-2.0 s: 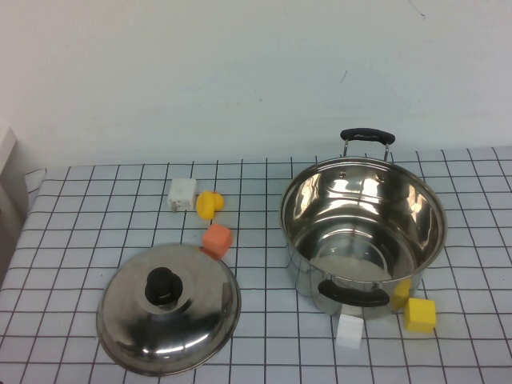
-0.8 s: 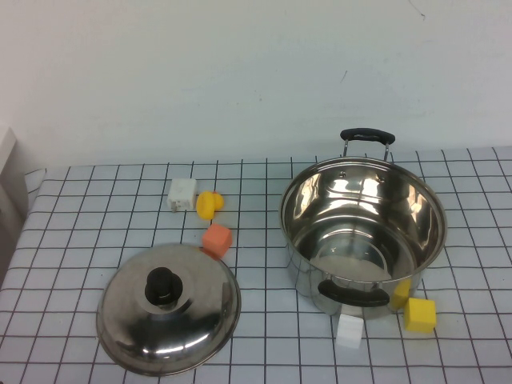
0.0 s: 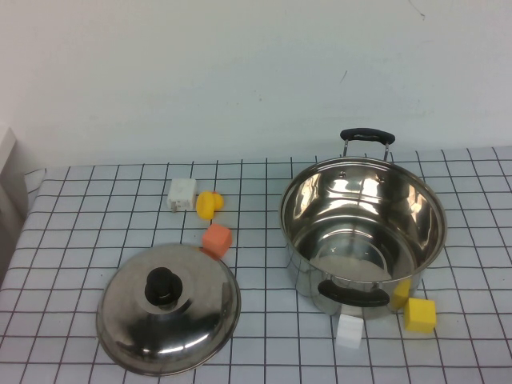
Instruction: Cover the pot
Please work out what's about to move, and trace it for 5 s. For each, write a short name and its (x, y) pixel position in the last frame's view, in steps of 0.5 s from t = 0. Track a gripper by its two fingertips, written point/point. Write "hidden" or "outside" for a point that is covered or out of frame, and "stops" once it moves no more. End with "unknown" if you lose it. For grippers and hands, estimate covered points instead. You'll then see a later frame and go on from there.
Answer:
steel pot lid with black knob: (168, 309) (168, 309) (168, 309) (168, 309) (168, 309) (168, 309) (168, 309) (165, 301) (161, 290) (214, 249) (304, 186)
robot's left gripper: outside outside outside outside outside (89, 205)/(90, 205) (130, 270)/(166, 276) (145, 278)/(181, 282) (145, 274)/(167, 275) (175, 155)/(198, 159) (298, 134)/(318, 144)

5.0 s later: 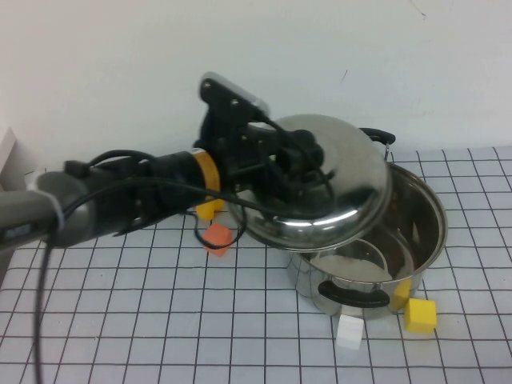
steel pot lid with black knob: (310, 182) (344, 196) (359, 207) (364, 211) (366, 213) (367, 217) stops
robot's left gripper: (305, 134)/(325, 145) (355, 147)/(373, 161) (366, 160)/(383, 174) (372, 169)/(389, 185) (375, 169)/(393, 183) (364, 136)/(393, 156) (324, 58)/(330, 62) outside (74, 233)/(75, 234) (66, 321)/(66, 321) (77, 329)/(77, 329)

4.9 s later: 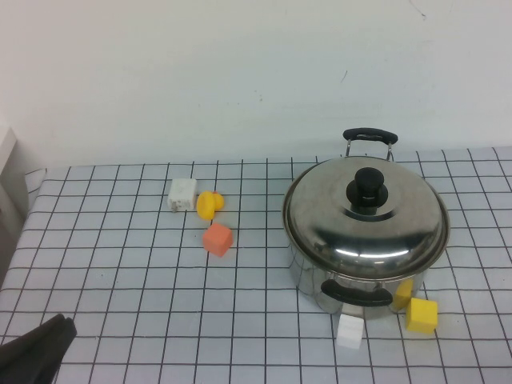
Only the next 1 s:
robot's left gripper: (76, 328)/(76, 328) (30, 315)/(30, 315) outside

